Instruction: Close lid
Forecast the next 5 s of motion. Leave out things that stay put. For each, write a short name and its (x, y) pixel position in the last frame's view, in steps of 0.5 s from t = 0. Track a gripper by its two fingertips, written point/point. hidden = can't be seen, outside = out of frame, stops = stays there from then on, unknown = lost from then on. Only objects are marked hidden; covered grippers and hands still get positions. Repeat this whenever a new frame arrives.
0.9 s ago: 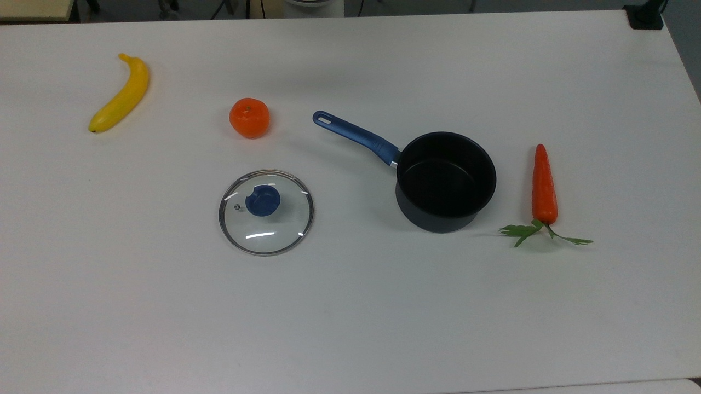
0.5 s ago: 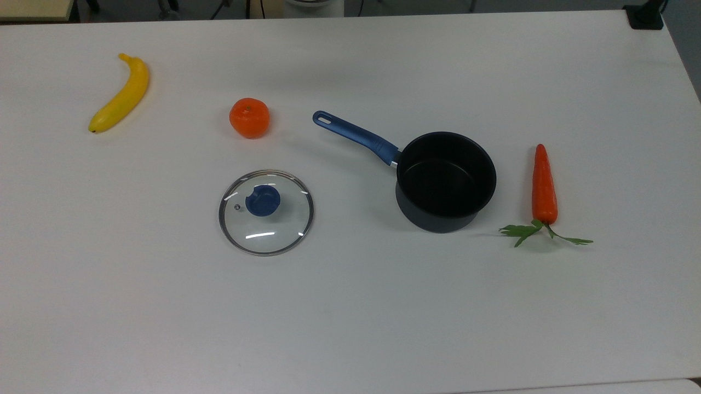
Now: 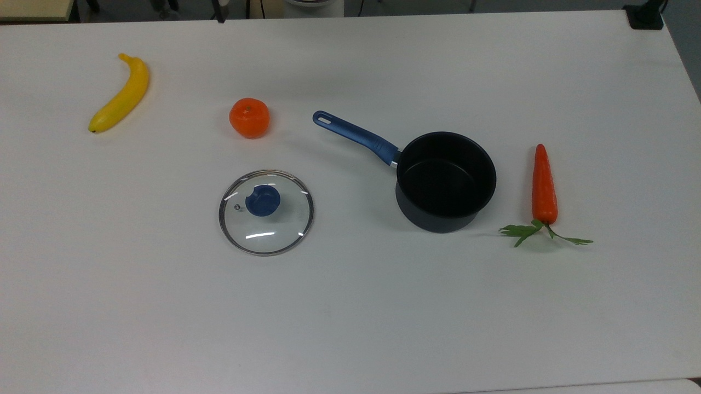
glass lid with blue knob: (266, 212) (266, 212) (266, 212) (266, 212) (266, 212) (267, 213) (268, 213) (264, 211) (256, 177) (313, 154) (418, 157)
black two-finger gripper: (175, 9)/(221, 22) (176, 100)/(232, 119) (217, 161)/(267, 177) (228, 188)/(273, 208) (232, 193)/(274, 215) (237, 195)/(275, 215) (245, 197)/(277, 215) (243, 196)/(273, 212) (233, 160)/(265, 178) (291, 134)/(327, 150) (400, 137)/(443, 144)

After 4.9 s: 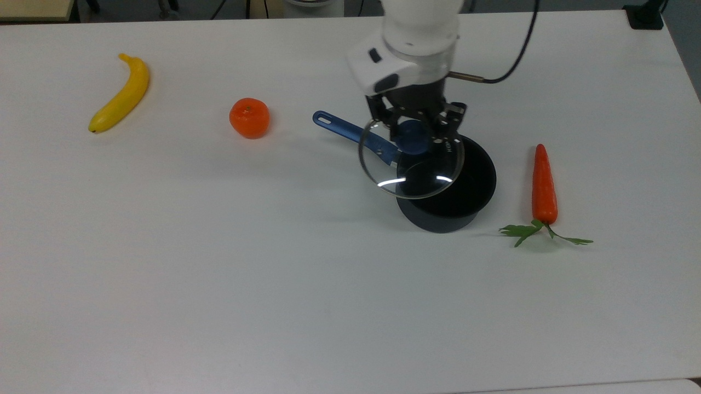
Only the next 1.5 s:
glass lid with blue knob: (412, 153) (442, 170) (446, 177) (446, 177)
black two-finger gripper: (393, 134)/(436, 141) (426, 148)/(471, 157) (429, 154)/(475, 164) (392, 148)/(456, 160)

